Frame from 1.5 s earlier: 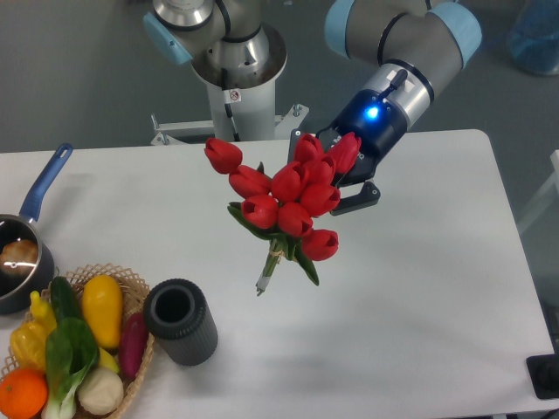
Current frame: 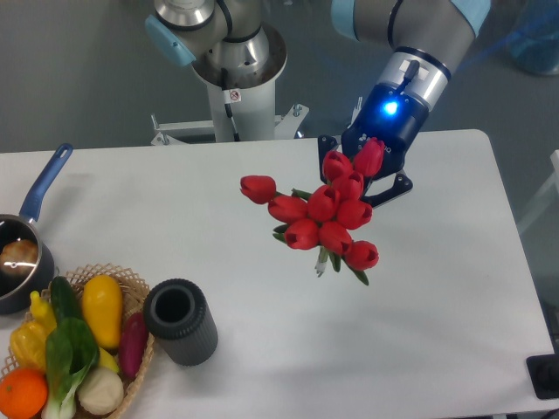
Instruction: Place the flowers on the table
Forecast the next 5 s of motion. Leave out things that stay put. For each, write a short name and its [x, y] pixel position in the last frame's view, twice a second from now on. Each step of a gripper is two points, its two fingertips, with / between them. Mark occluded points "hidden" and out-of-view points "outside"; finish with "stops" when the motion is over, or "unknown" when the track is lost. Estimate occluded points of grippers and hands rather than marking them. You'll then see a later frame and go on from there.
red tulip bouquet: [323, 212] [329, 222] [329, 228] [322, 236] [304, 250] [301, 255] [300, 257] [298, 260] [297, 264] [298, 267] [300, 276]
gripper: [335, 229]/[322, 221] [352, 227]/[339, 221] [357, 227]/[346, 223] [347, 223]/[335, 218] [328, 238]/[317, 232] [321, 242]/[311, 236] [319, 245]/[310, 238] [318, 248]/[307, 239] [318, 252]/[306, 242] [320, 256]/[307, 245] [319, 258]/[305, 246]

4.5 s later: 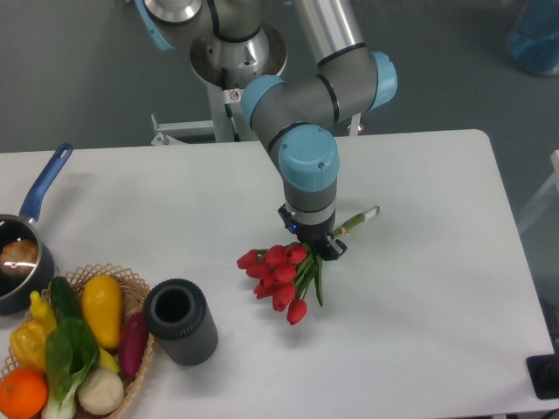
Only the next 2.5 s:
red tulip bouquet: [298, 267] [300, 276] stops
gripper: [320, 256]/[307, 245] [319, 258]/[305, 246] [325, 261]/[303, 243] [335, 260]/[296, 235] [345, 261]/[302, 236] [369, 247]/[321, 226]

